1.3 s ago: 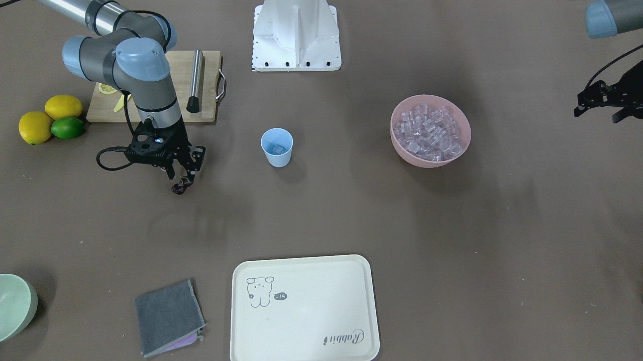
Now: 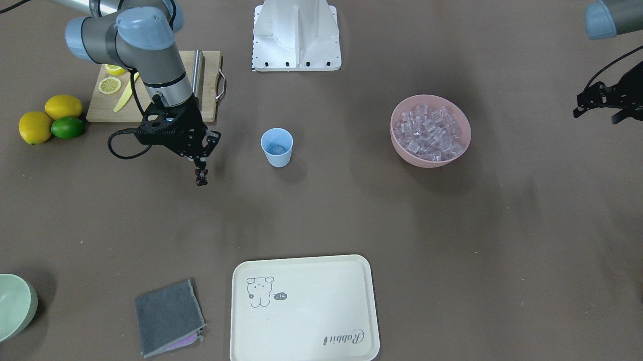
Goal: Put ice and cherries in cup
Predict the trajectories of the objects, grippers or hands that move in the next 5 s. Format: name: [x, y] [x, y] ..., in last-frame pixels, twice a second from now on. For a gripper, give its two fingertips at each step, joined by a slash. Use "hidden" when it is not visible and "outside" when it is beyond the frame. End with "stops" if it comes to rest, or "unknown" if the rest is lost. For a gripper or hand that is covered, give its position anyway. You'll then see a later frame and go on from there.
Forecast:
dark cherries: [201, 178] [225, 168] [249, 159] [273, 150] stops
robot's left gripper: [611, 121]/[576, 115] [611, 121]/[576, 115] [611, 121]/[576, 115] [611, 121]/[576, 115] [614, 115]/[580, 110] outside/[618, 92] outside outside outside outside outside
robot's right gripper: [203, 167]/[203, 167] [250, 151]/[249, 151] [275, 134]/[274, 134] [286, 127]/[270, 131] [283, 120]/[248, 127] [250, 133]/[212, 139] [152, 158]/[109, 168] [0, 161]/outside outside outside outside

